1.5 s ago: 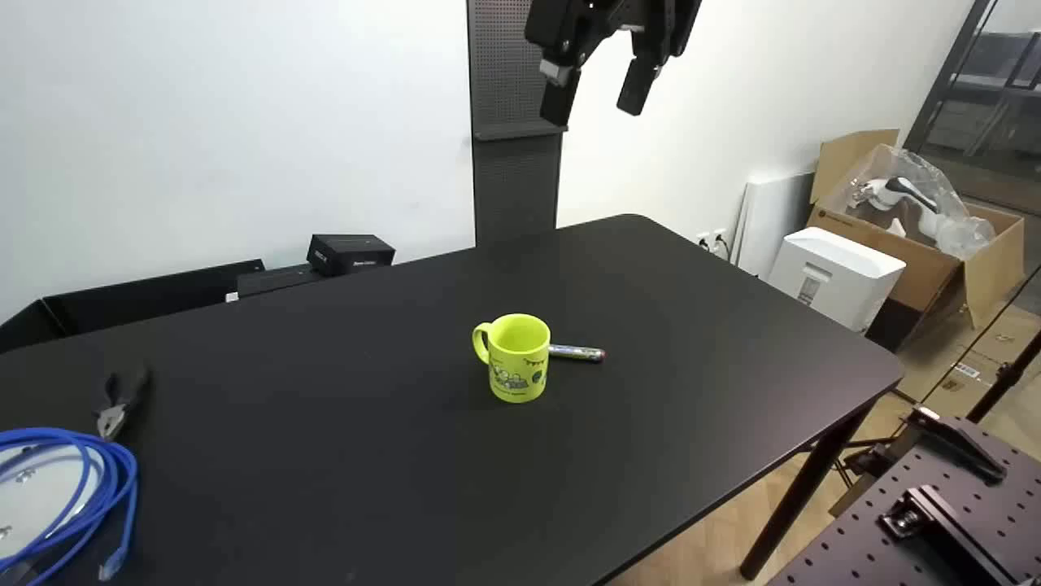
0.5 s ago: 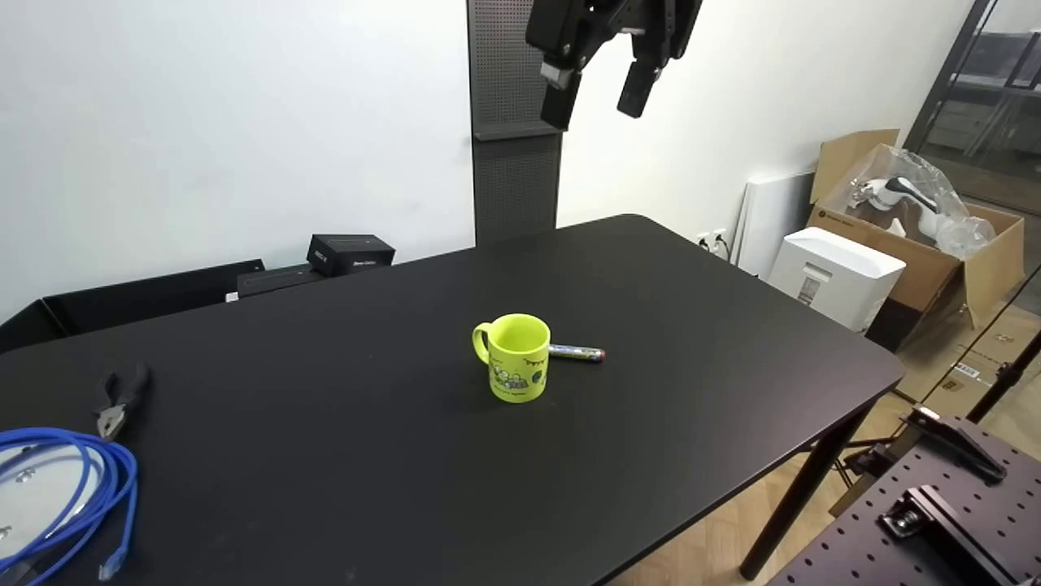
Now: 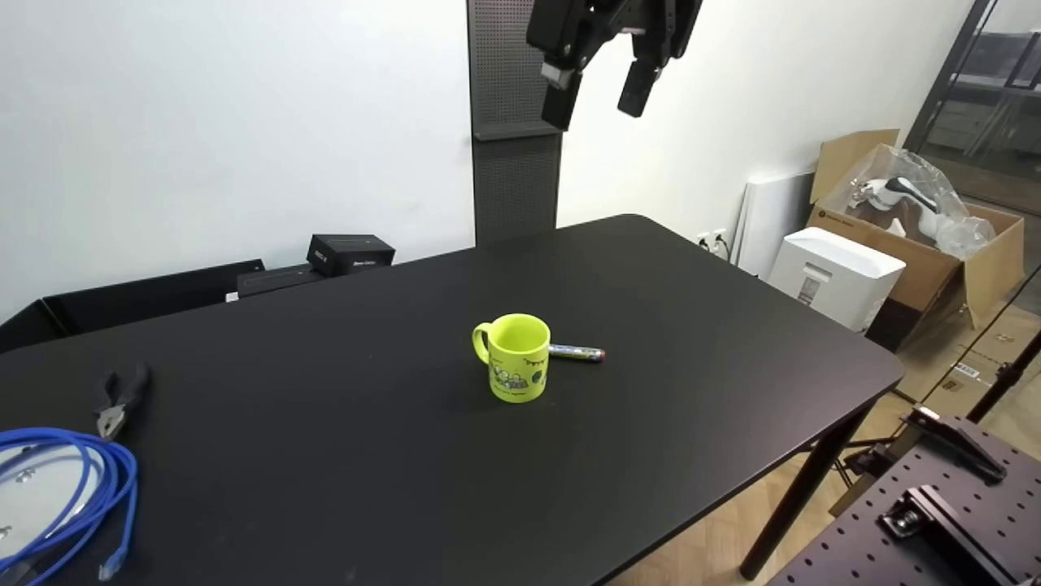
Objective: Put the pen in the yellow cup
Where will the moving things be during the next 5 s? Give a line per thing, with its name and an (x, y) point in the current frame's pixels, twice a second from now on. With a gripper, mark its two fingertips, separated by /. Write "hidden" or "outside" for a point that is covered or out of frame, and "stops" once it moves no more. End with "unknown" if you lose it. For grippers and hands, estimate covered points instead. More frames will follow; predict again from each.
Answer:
gripper: (624, 110)/(555, 120) (714, 74)/(654, 81) (728, 90)/(676, 109) (717, 102)/(668, 123) (675, 151)/(639, 176) (622, 201)/(604, 229) (578, 248)/(570, 278) (580, 247)/(573, 280) (580, 272)/(573, 308) (583, 304)/(573, 340) (593, 317)/(583, 351)

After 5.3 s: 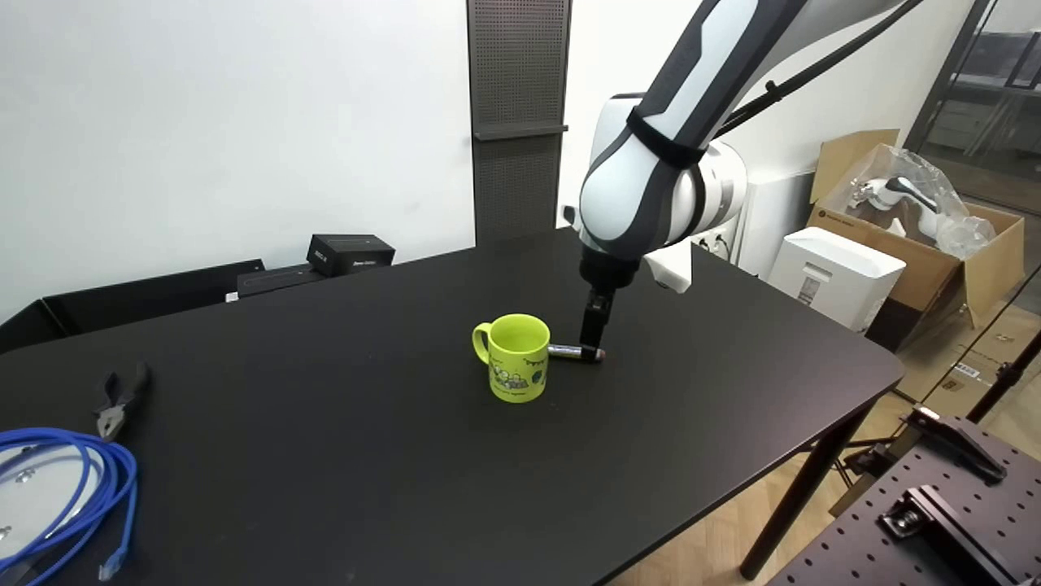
marker pen with red cap: (560, 350) (561, 350) (562, 350) (563, 350) (563, 343) (574, 296) (590, 262) (588, 259) (563, 277) (537, 295) (528, 301)
gripper: (599, 322)/(589, 356) (602, 336)/(593, 370) (603, 346)/(596, 369) (605, 358)/(603, 366) (604, 351)/(602, 359) (615, 305)/(613, 314) (635, 253)/(634, 262) (639, 245)/(639, 254) (606, 261)/(607, 269) (578, 277)/(579, 284) (568, 284)/(570, 290)

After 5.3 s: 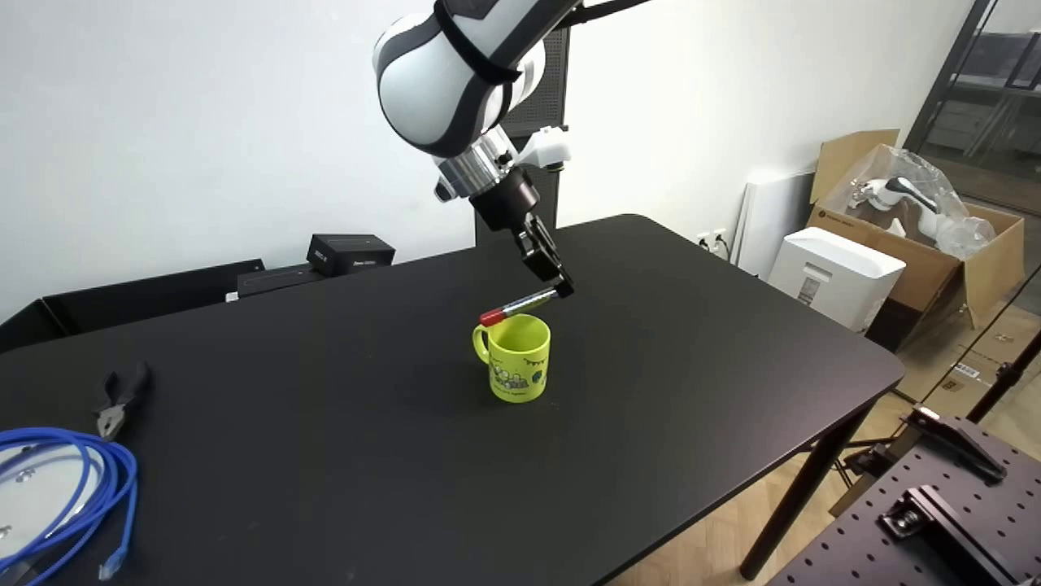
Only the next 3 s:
marker pen with red cap: (522, 304) (518, 299) (526, 286) (550, 287) (577, 298) (579, 309) (564, 313)
gripper: (566, 288)/(567, 294) (559, 282)/(561, 289) (566, 263)/(568, 270) (598, 264)/(601, 271) (626, 276)/(628, 283) (623, 290)/(625, 297) (604, 293)/(606, 300)

